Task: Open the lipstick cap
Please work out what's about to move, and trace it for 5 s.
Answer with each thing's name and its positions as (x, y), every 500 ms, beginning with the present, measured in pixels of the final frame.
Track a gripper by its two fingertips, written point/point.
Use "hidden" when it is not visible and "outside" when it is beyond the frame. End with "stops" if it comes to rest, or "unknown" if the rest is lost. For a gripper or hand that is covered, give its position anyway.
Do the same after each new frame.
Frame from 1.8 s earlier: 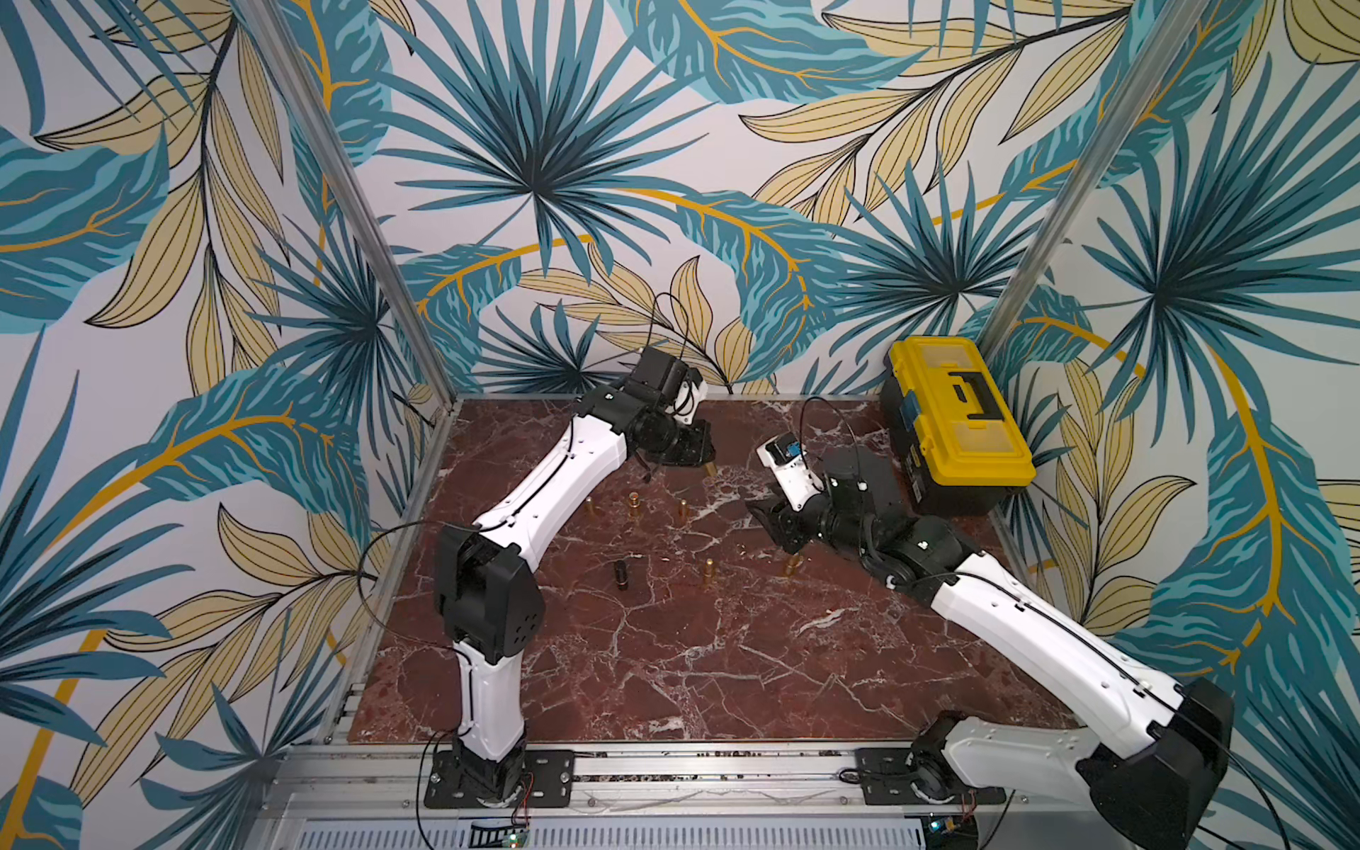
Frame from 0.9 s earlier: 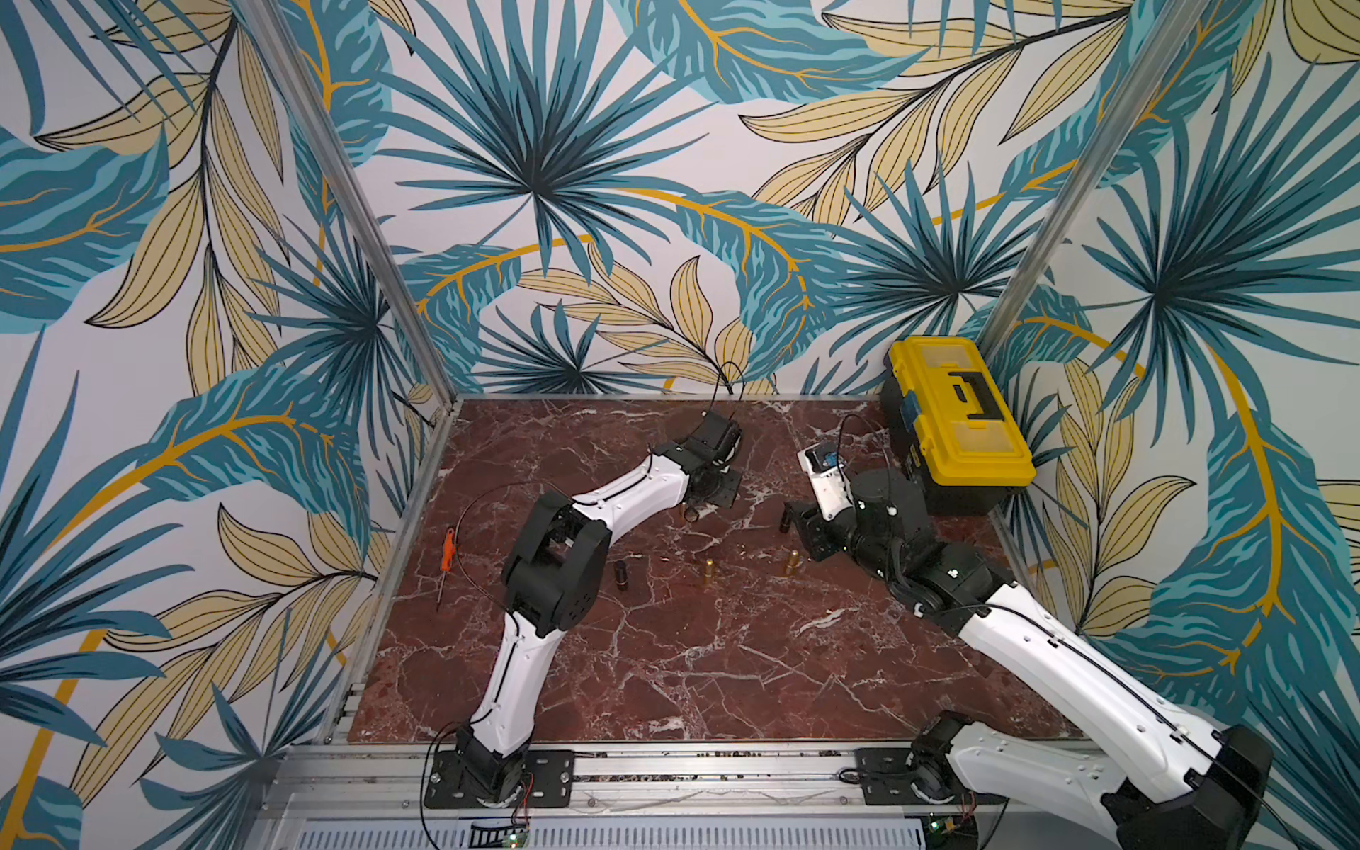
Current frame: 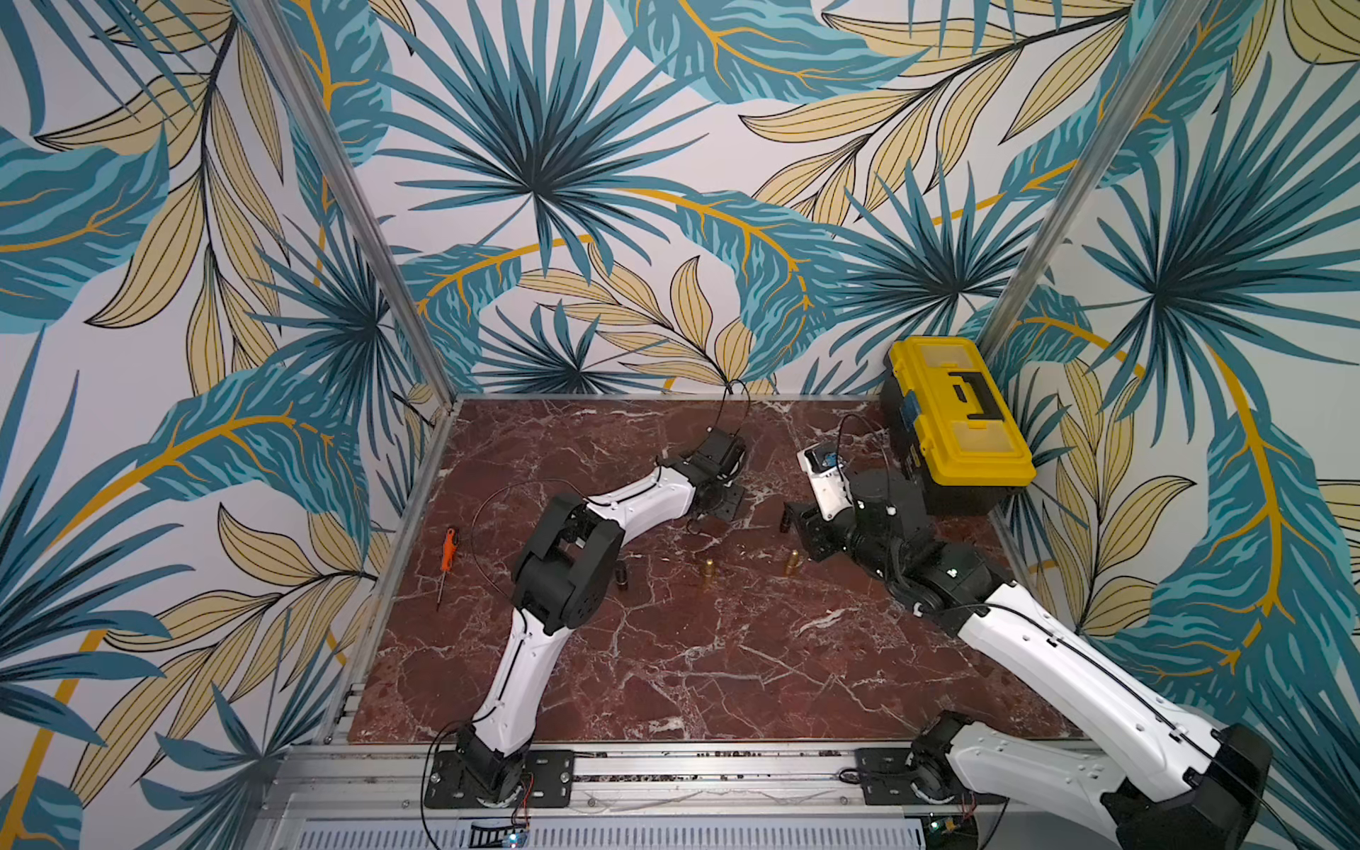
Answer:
black lipstick cap: (786, 514) (786, 514) (786, 514) (786, 514) (786, 514) hidden hidden hidden hidden (779, 467) (768, 473)
lipstick tube with black base: (784, 523) (784, 523) (784, 523) (784, 523) (784, 523) (784, 523) (784, 523) (784, 523) (785, 513) (783, 475) (774, 482)
robot's left gripper: (718, 499)/(730, 503) (709, 498)/(732, 507) (747, 443)/(775, 449) (776, 502)/(801, 510) (778, 504)/(803, 514) (780, 506)/(802, 516) (780, 508)/(798, 517) (785, 510)/(795, 516) (784, 508)/(793, 512) (771, 455)/(781, 457) (755, 460)/(763, 460)
robot's right gripper: (787, 504)/(812, 490) (786, 505)/(811, 491) (807, 492)/(834, 482) (870, 495)/(901, 494) (876, 496)/(908, 495) (874, 498)/(906, 498) (872, 500)/(904, 499) (870, 501)/(902, 500) (858, 504)/(888, 501) (832, 496)/(860, 491) (782, 498)/(802, 485)

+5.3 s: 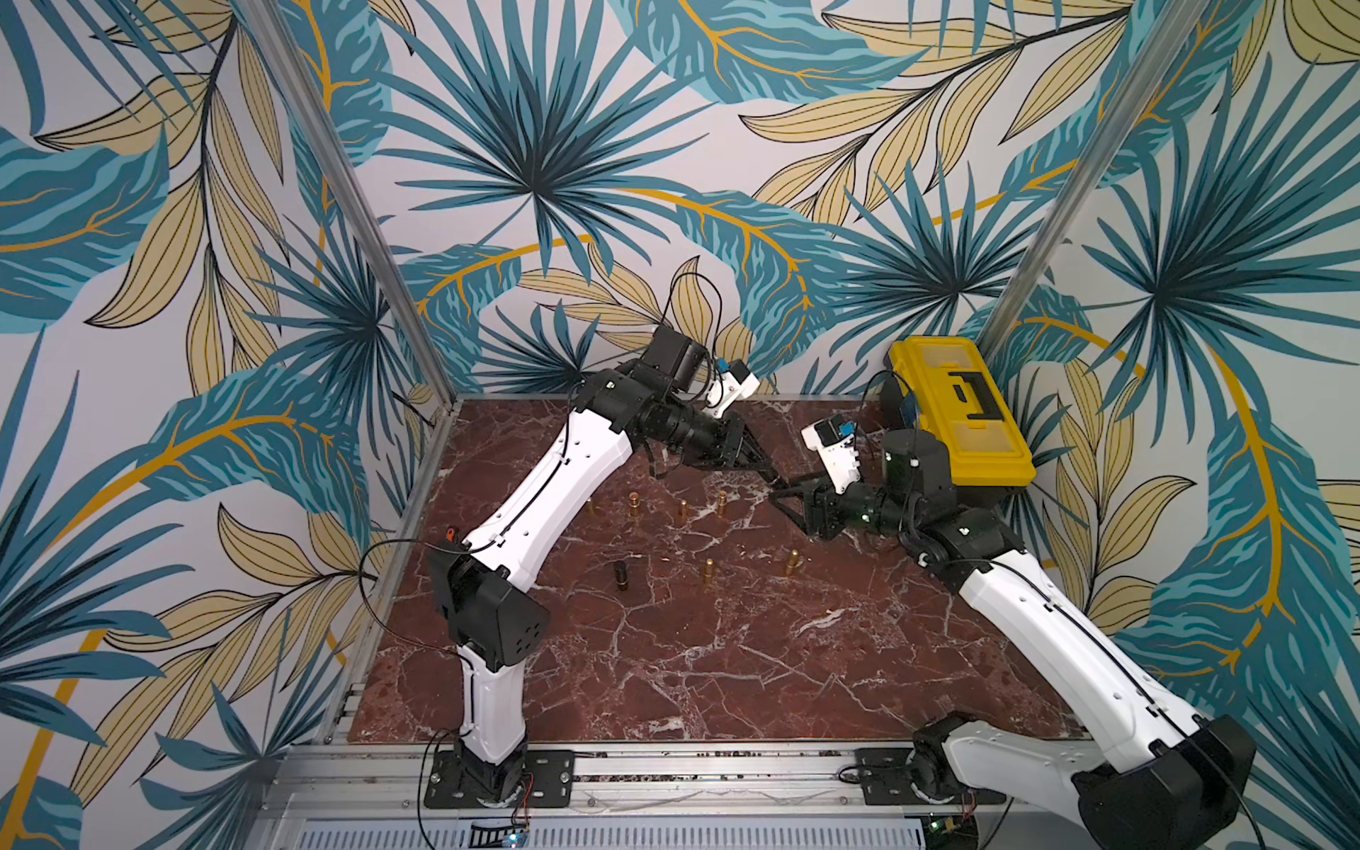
black lipstick cap: (769, 476) (765, 473) (760, 470) (750, 461) (731, 442) hidden hidden hidden hidden hidden (769, 510)
lipstick tube with black base: (776, 484) (773, 485) (769, 486) (772, 488) (796, 491) (838, 482) (848, 482) (848, 482) (844, 482) (844, 484) (822, 479)
robot's left gripper: (760, 465)/(767, 463) (757, 468)/(764, 466) (756, 467)/(763, 465) (746, 453)/(753, 450) (730, 445)/(739, 445) (761, 486)/(770, 489) (765, 502)/(773, 506) (765, 507)/(772, 511) (760, 513)/(775, 521) (757, 510)/(779, 520) (752, 431)/(781, 435)
robot's right gripper: (771, 497)/(789, 483) (766, 491)/(776, 482) (764, 497)/(770, 491) (773, 506)/(780, 500) (799, 509)/(807, 504) (834, 503)/(844, 499) (843, 504)/(853, 500) (843, 504)/(853, 500) (840, 505)/(851, 500) (840, 506)/(850, 501) (823, 500)/(832, 495)

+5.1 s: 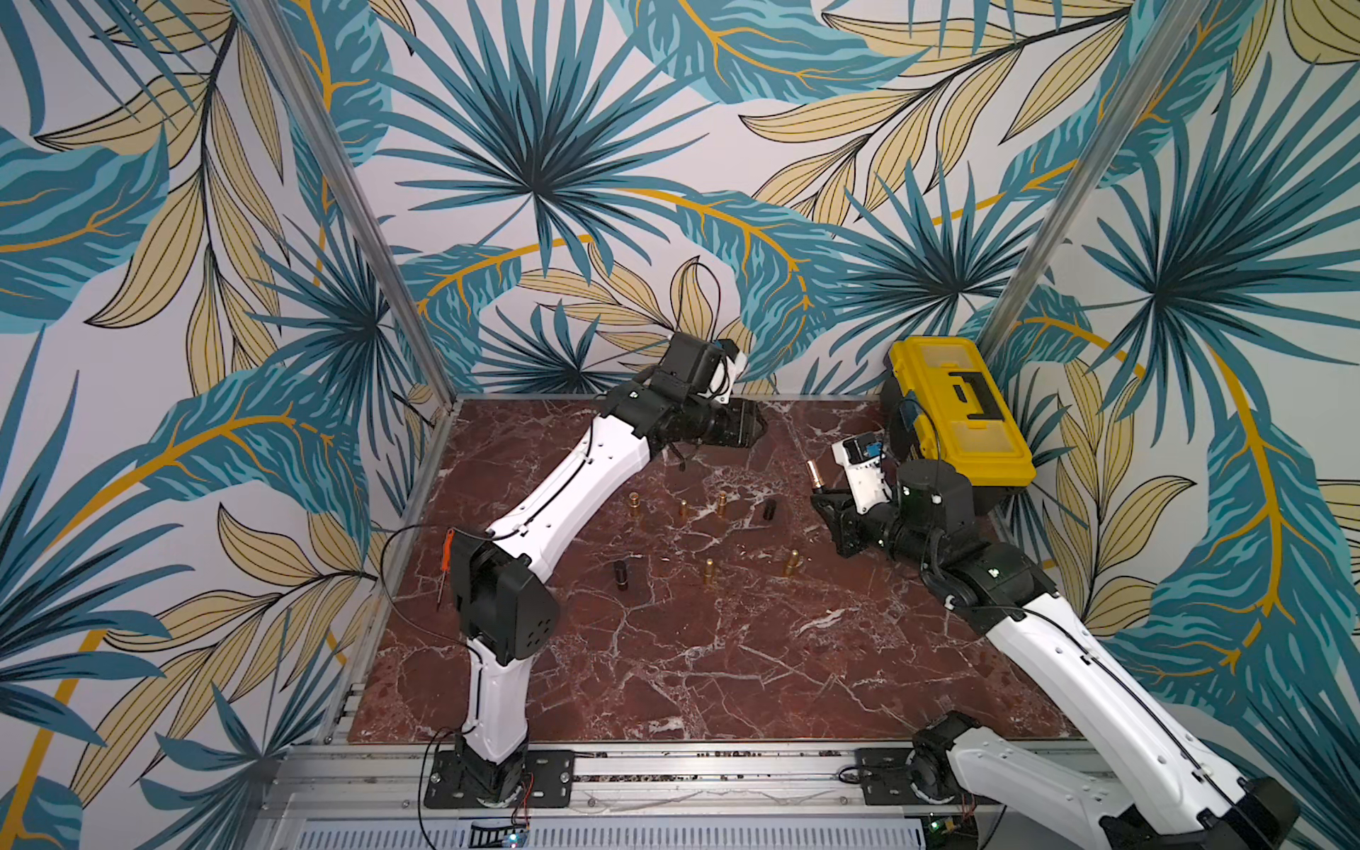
lipstick tube with black base: (816, 478) (778, 484) (761, 481) (757, 482) (756, 481) (754, 478) hidden hidden hidden hidden hidden
robot's left gripper: (739, 429)/(766, 430) (731, 449)/(754, 444) (744, 464)/(766, 459) (751, 468)/(764, 465) (755, 468)/(761, 467) (754, 467)/(759, 465) (781, 431)/(787, 432) (810, 478)/(816, 481) (805, 487)/(811, 491) (804, 497)/(810, 500) (799, 503)/(812, 512)
robot's right gripper: (813, 499)/(823, 494) (779, 503)/(787, 498) (761, 496)/(769, 491) (757, 497)/(764, 492) (757, 497)/(764, 491) (757, 498)/(777, 483) (828, 489)/(855, 477) (878, 502)/(910, 495) stops

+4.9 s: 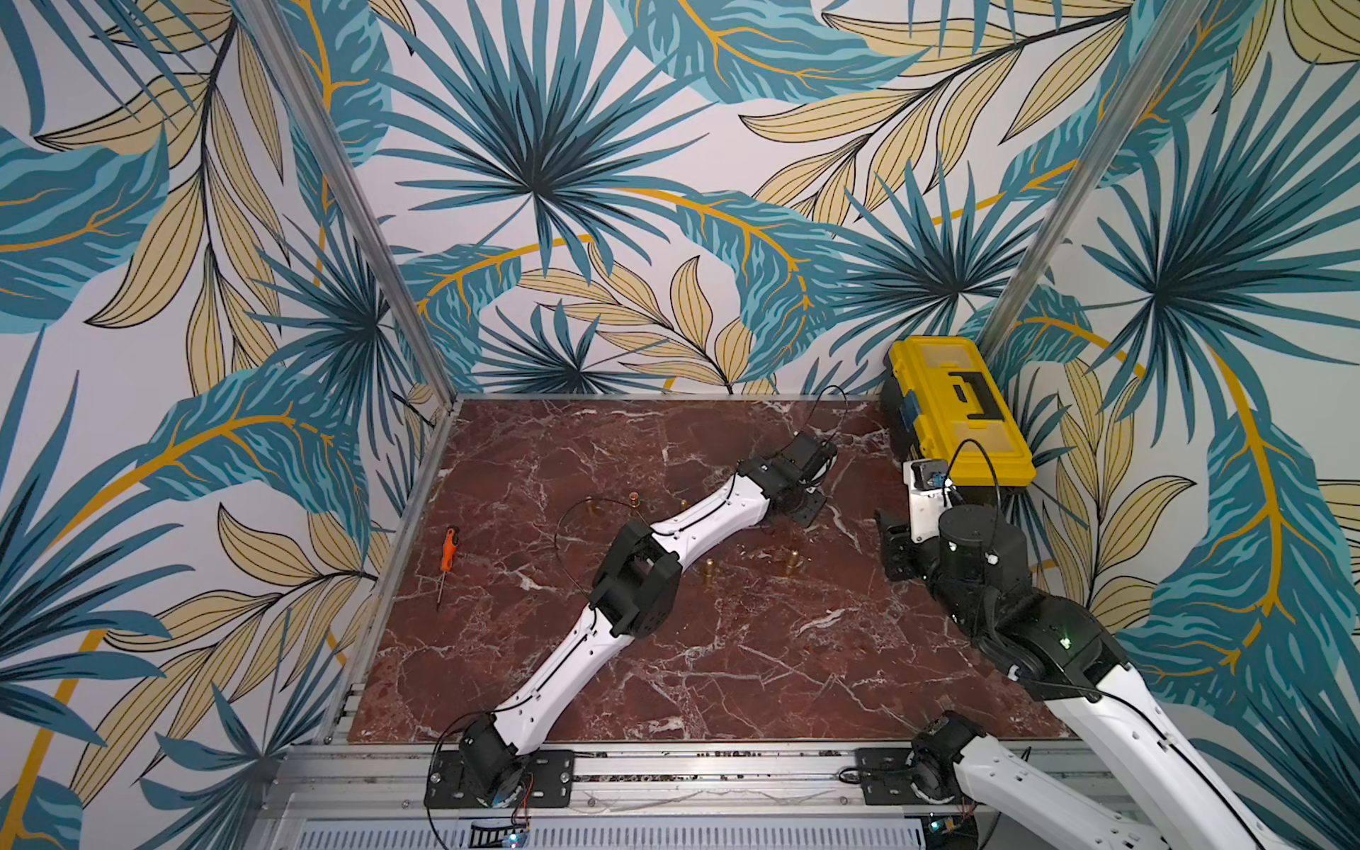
gold lipstick cap: (793, 561) (793, 561) (793, 561) (793, 561) (793, 561) (793, 561) hidden hidden hidden hidden (778, 490)
gold lipstick body: (791, 567) (791, 567) (791, 567) (791, 567) (791, 567) (791, 567) (791, 567) (791, 567) (789, 553) (785, 525) (781, 497)
robot's left gripper: (802, 500)/(812, 507) (797, 501)/(815, 513) (792, 462)/(817, 474) (772, 476)/(801, 484) (768, 510)/(798, 522) (775, 537)/(803, 552) (784, 549)/(807, 563) (783, 554)/(802, 566) (787, 552)/(800, 560) (790, 554)/(798, 559) (777, 492)/(785, 494)
robot's right gripper: (877, 511)/(910, 505) (877, 511)/(910, 505) (880, 511)/(913, 505) (888, 512)/(923, 505) (883, 513)/(918, 507) (875, 517)/(909, 511) (879, 518)/(914, 512) (879, 521)/(913, 514) (878, 522)/(913, 515) (878, 522)/(912, 516) (837, 533)/(868, 520)

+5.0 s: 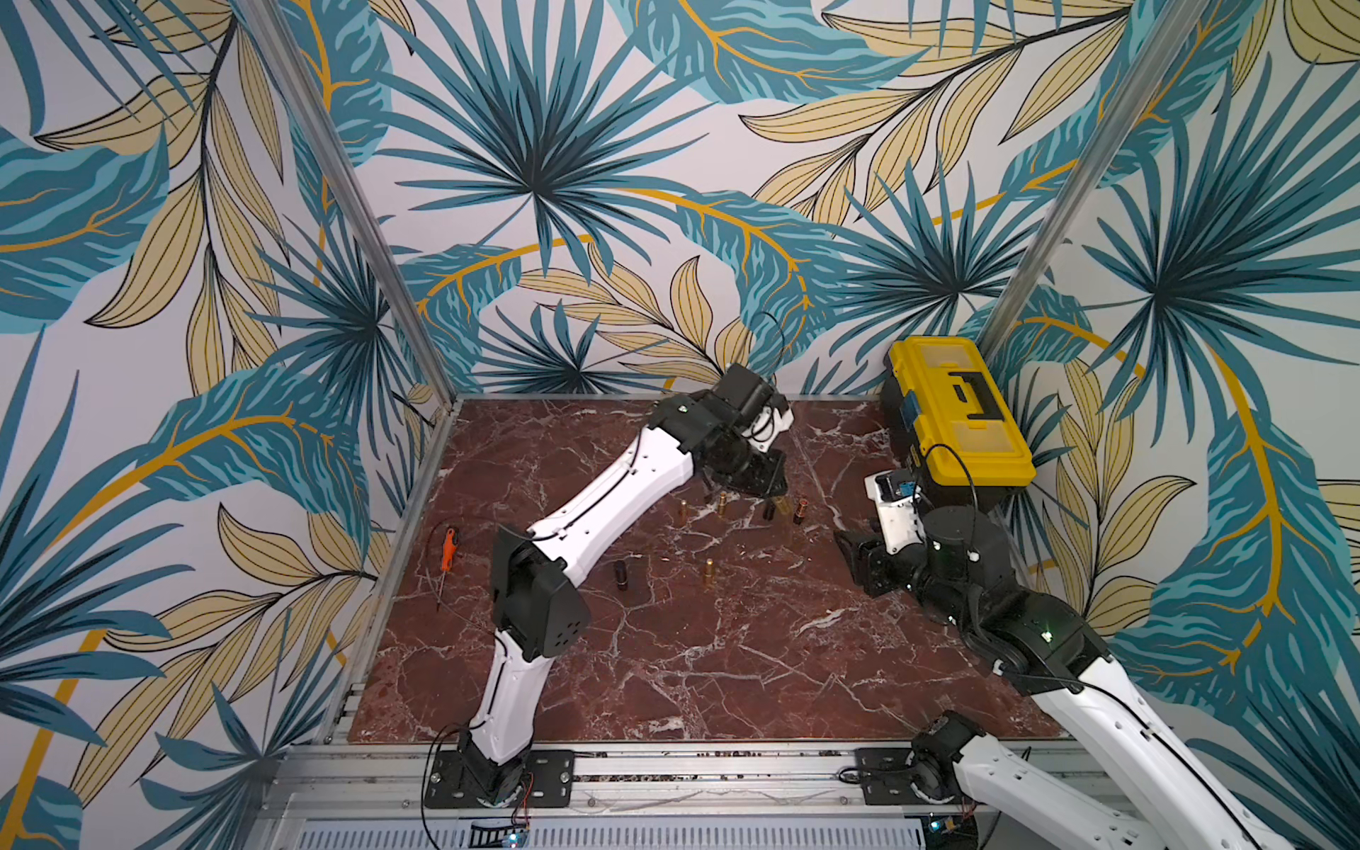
gold lipstick cap: (780, 493) (770, 486) (772, 496) (773, 504) (770, 493) (750, 467) hidden hidden hidden hidden hidden
gold lipstick body: (782, 499) (777, 495) (780, 504) (782, 512) (782, 508) (792, 514) (853, 505) (888, 506) (893, 511) (882, 512) (882, 512)
robot's left gripper: (777, 492)/(785, 494) (774, 499)/(781, 499) (772, 499)/(779, 498) (770, 496)/(777, 495) (769, 490)/(776, 489) (748, 458)/(754, 456) (760, 489)/(768, 491) (779, 539)/(787, 542) (780, 544)/(788, 548) (774, 557)/(781, 561) (771, 560)/(778, 565)
robot's right gripper: (837, 533)/(868, 520) (778, 528)/(802, 508) (768, 520)/(789, 501) (771, 518)/(781, 508) (772, 518)/(778, 512) (787, 532)/(794, 526) (839, 520)/(848, 515) (892, 524)/(902, 520) (881, 529)/(891, 526) stops

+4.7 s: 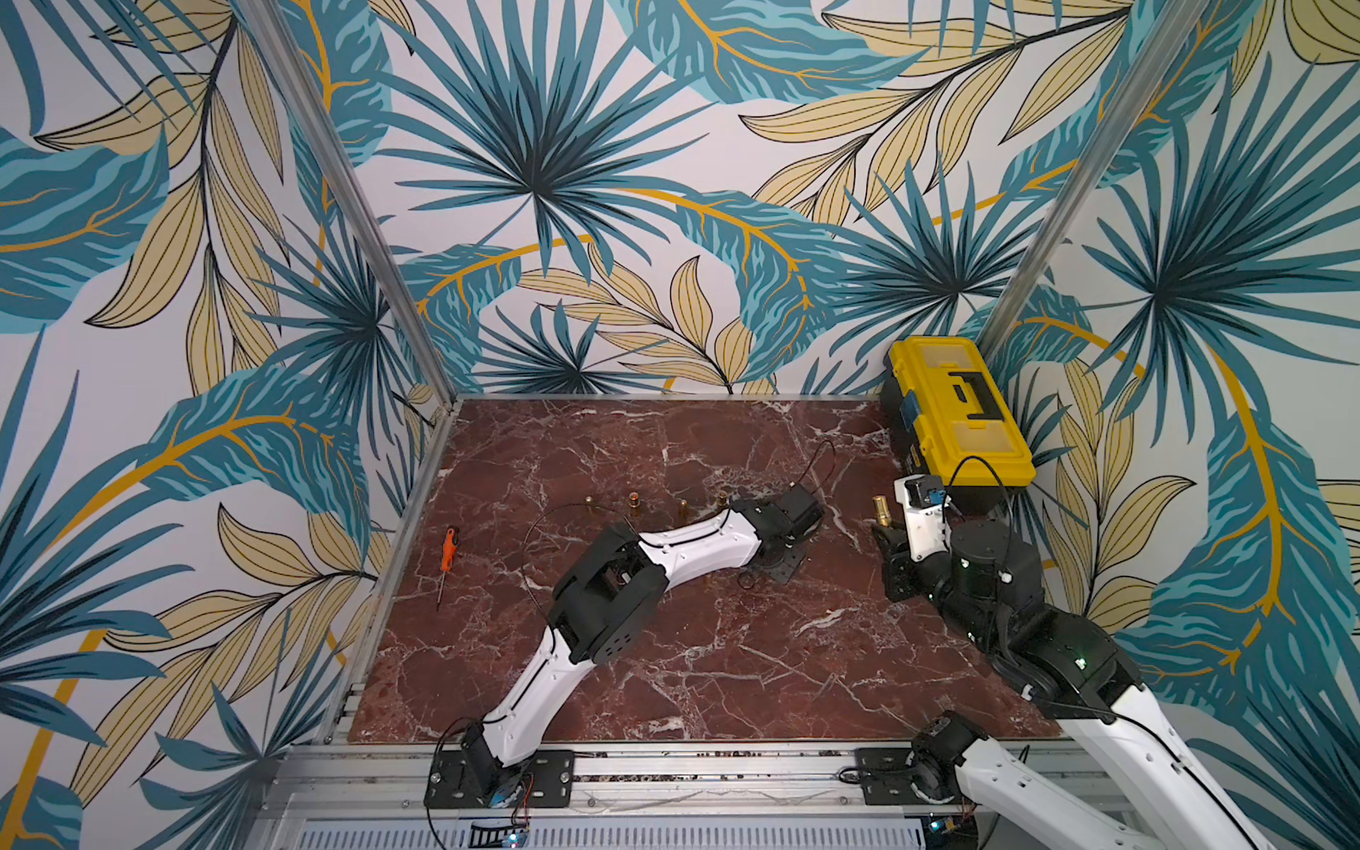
gold lipstick body: (882, 512) (882, 512) (876, 512) (832, 518) (800, 519) (794, 521) (791, 521) (789, 518) (782, 484) hidden hidden
robot's left gripper: (772, 559)/(778, 564) (764, 559)/(780, 570) (766, 538)/(789, 550) (758, 484)/(784, 482) (778, 504)/(800, 500) (781, 508)/(796, 506) (784, 510)/(794, 509) (785, 509)/(791, 508) (777, 473)/(784, 473) (813, 530)/(820, 535) (809, 541)/(815, 546)
robot's right gripper: (874, 527)/(884, 523) (874, 527)/(884, 524) (868, 527)/(878, 523) (822, 533)/(830, 529) (792, 533)/(799, 528) (786, 531)/(793, 526) (783, 530)/(791, 525) (782, 530)/(794, 523) (817, 523)/(841, 512) (900, 513)/(934, 511) (899, 520)/(934, 518)

